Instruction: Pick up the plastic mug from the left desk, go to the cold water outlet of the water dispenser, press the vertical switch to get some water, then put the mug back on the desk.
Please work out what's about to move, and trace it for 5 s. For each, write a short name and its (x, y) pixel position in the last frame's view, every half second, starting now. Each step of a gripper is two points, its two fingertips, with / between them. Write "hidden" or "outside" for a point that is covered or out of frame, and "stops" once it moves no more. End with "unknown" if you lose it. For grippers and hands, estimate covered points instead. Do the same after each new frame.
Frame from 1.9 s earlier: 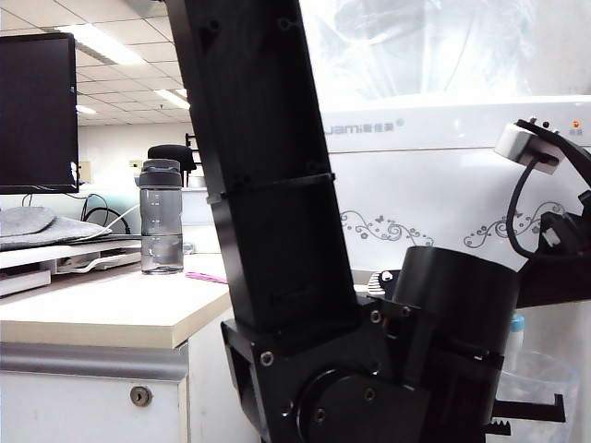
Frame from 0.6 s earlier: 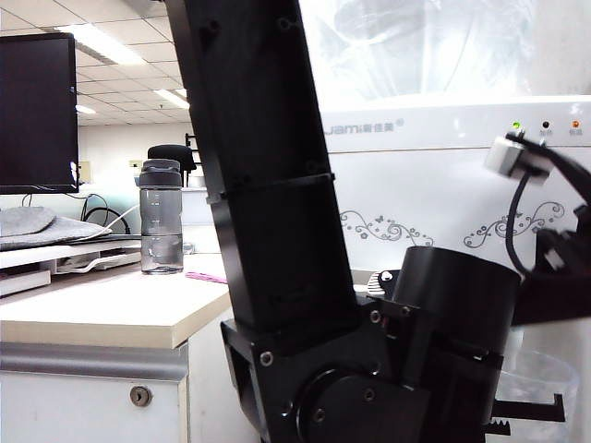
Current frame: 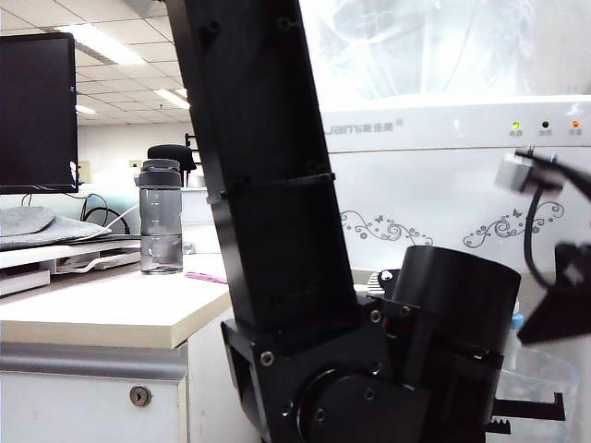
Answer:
robot's right gripper: (510, 340)/(510, 340) (513, 269)/(513, 269) (497, 253)/(497, 253) (481, 277)/(481, 277) (475, 292)/(475, 292) (473, 299)/(473, 299) (476, 307)/(476, 307) stops

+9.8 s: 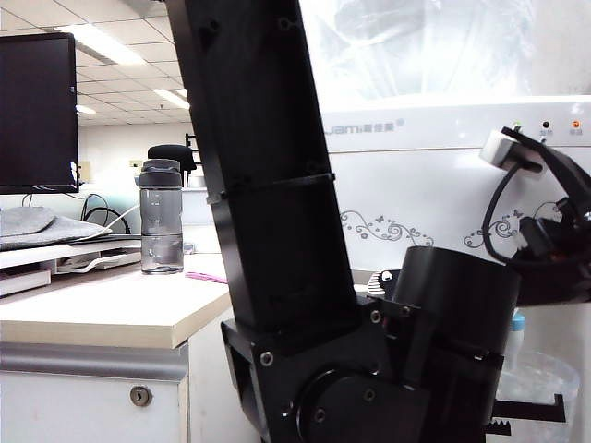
clear plastic mug: (520, 415) (520, 415) (520, 415) (522, 422) (526, 428) (538, 431) (541, 433) (549, 438) (548, 438) (550, 429) (550, 424)
robot's left gripper: (437, 390)/(438, 390) (437, 390)/(438, 390) (437, 390)/(438, 390) (439, 397)/(440, 397) (446, 407)/(447, 407) (459, 411)/(460, 412) (459, 413)/(461, 413) (466, 425)/(468, 425) (464, 422)/(465, 422) (467, 410)/(469, 410) (469, 404)/(470, 404)
robot's right gripper: (478, 309)/(478, 309) (490, 243)/(490, 243) (509, 202)/(509, 202) (516, 181)/(516, 181) (520, 179)/(520, 179) (532, 180)/(532, 180) (541, 168)/(541, 168) stops

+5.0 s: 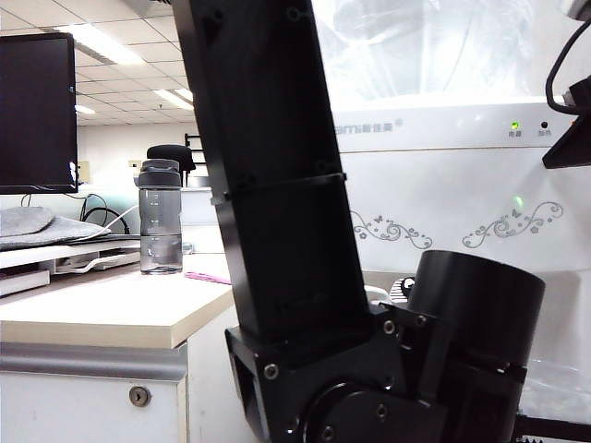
clear plastic mug: (550, 425) (551, 418) (552, 412) (552, 402) stops
robot's left gripper: (469, 404)/(470, 404) (474, 395)/(475, 396) (476, 387)/(478, 387) (478, 373)/(480, 373) stops
robot's right gripper: (540, 165)/(540, 165) (540, 165)/(540, 165) (540, 165)/(540, 165) (540, 163)/(540, 163) (541, 161)/(541, 161) (548, 162)/(549, 162) (553, 164)/(553, 164) stops

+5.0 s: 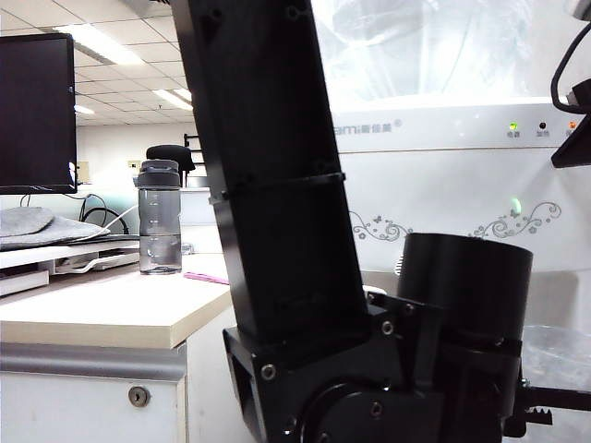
clear plastic mug: (552, 399) (553, 397) (558, 395) (561, 393) (558, 389) (559, 376) (554, 358) (555, 355) (560, 353) (567, 351) (575, 348)
robot's left gripper: (478, 370)/(480, 370) (479, 370)/(481, 370) (486, 365)/(488, 366) (491, 361)/(492, 361) (489, 357)/(490, 357) (490, 345)/(491, 345) (488, 324)/(490, 324) (489, 321)/(491, 322) (494, 318)/(496, 318) (499, 317)/(501, 317) (503, 315)/(504, 315)

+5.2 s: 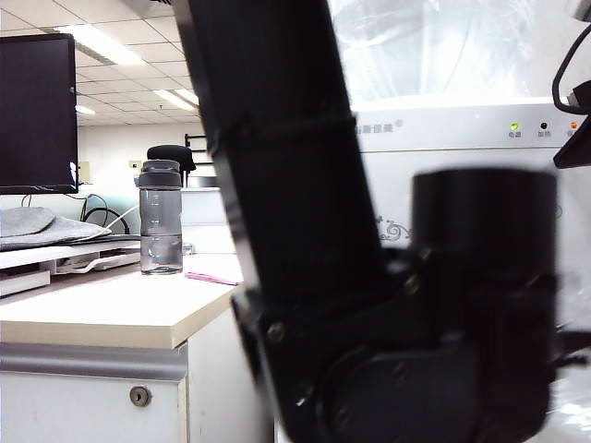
clear plastic mug: (577, 347) hidden hidden hidden hidden hidden (586, 308) (577, 302) (564, 298) (547, 299) (534, 288)
robot's left gripper: (511, 309)/(513, 309) (539, 284)/(541, 284) (550, 278)/(552, 278) (559, 272)/(561, 272) (558, 275)/(560, 275) (555, 282)/(557, 281) (538, 279)/(540, 279) (512, 270)/(514, 270) (491, 264)/(493, 264) (466, 267)/(468, 267) (438, 258)/(440, 258)

